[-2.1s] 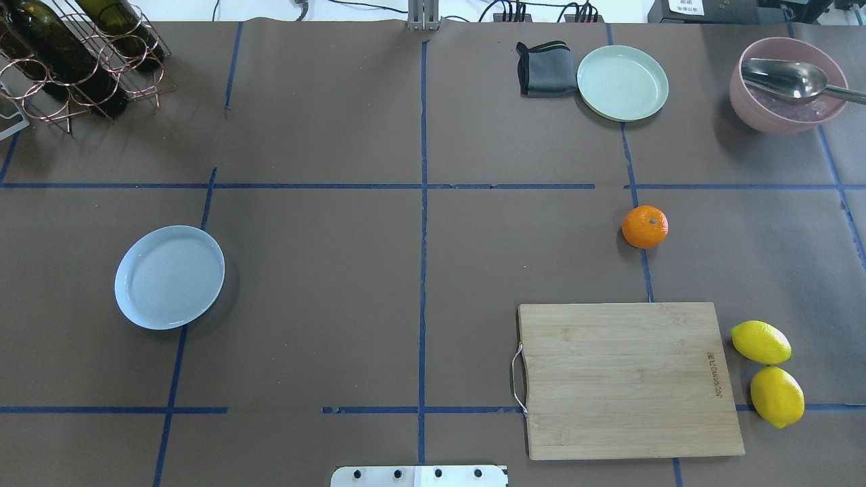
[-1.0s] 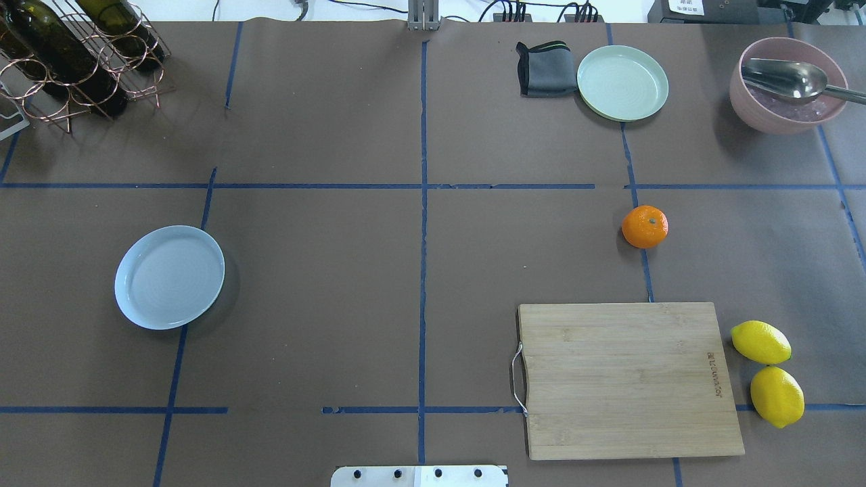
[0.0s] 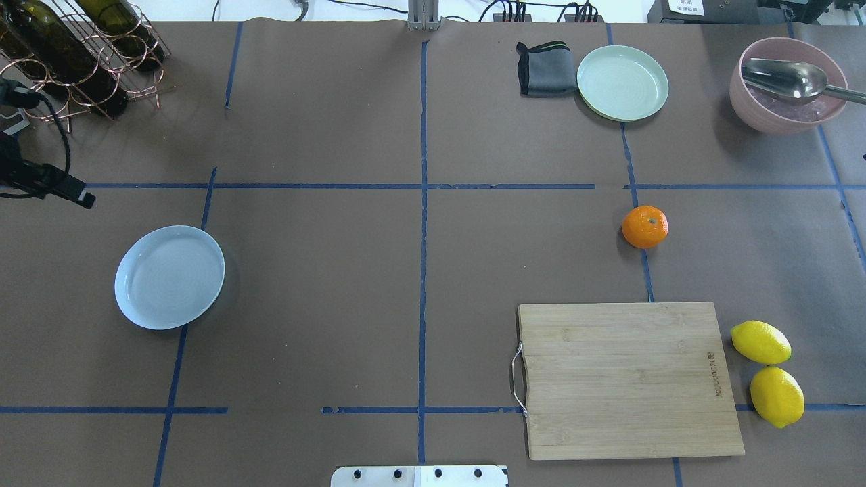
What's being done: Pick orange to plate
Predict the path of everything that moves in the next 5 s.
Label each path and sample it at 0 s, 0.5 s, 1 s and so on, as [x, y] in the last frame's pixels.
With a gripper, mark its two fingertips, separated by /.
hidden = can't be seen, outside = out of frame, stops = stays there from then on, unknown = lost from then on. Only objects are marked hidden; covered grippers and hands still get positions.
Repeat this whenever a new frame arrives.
light blue plate: [169, 277] [169, 277] [169, 277] [170, 277] [186, 269] [257, 238] [362, 217] [420, 229] [422, 237] [423, 246] [424, 248]
robot's left gripper: [47, 193]/[89, 203] [105, 230]/[148, 239] [114, 247]/[153, 256] [129, 254]/[151, 260] [147, 253]/[154, 255] [193, 231]/[194, 231] [318, 224]/[319, 223] [382, 251]/[383, 251] [373, 259]/[377, 258] [370, 244]/[403, 230] [363, 235]/[400, 219]
robot's right gripper: outside [864, 163]/outside [863, 163]/outside [862, 161]/outside [862, 160]/outside [862, 161]/outside [862, 162]/outside [862, 163]/outside [857, 162]/outside [763, 167]/[806, 161] [658, 186]/[703, 192]

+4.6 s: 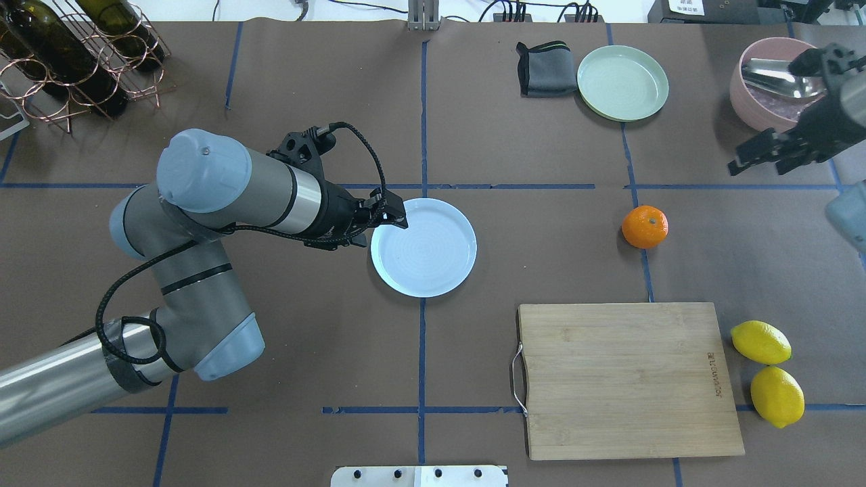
orange: [645, 227] [645, 227] [645, 227] [645, 227] [637, 224] [618, 217] [499, 217] [441, 228] [431, 238] stops
robot's left gripper: [367, 240]/[403, 224] [363, 235]/[400, 219] [362, 236]/[399, 219] [358, 238]/[396, 222] [356, 239]/[394, 222] [355, 224]/[393, 206] [320, 178]/[357, 155] [267, 166]/[300, 142] stops
robot's right gripper: [735, 171]/[780, 169] [650, 189]/[696, 194] [631, 214]/[677, 216] [621, 229]/[666, 229] [621, 230]/[665, 229] [597, 221]/[634, 221] [479, 212]/[516, 222] [417, 222]/[454, 234] [413, 234]/[449, 245] [410, 233]/[447, 244] [405, 231]/[448, 244]

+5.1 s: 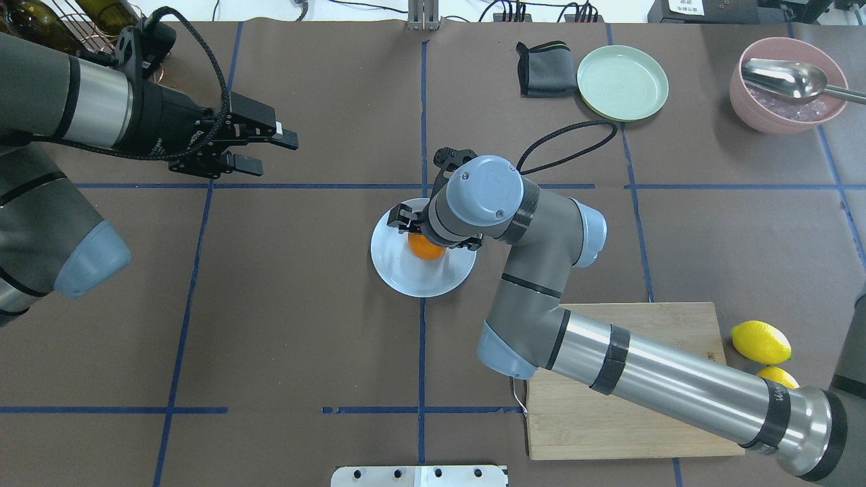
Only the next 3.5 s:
robot's left gripper: [263, 167]/[296, 144] [263, 167]/[296, 144] [254, 170]/[286, 149] [159, 173]/[192, 171] [26, 148]/[63, 161] outside outside outside
robot's right gripper: [404, 230]/[448, 243] [406, 218]/[454, 234] [538, 156]/[585, 179] [751, 127]/[798, 136] [857, 126]/outside outside [865, 123]/outside outside

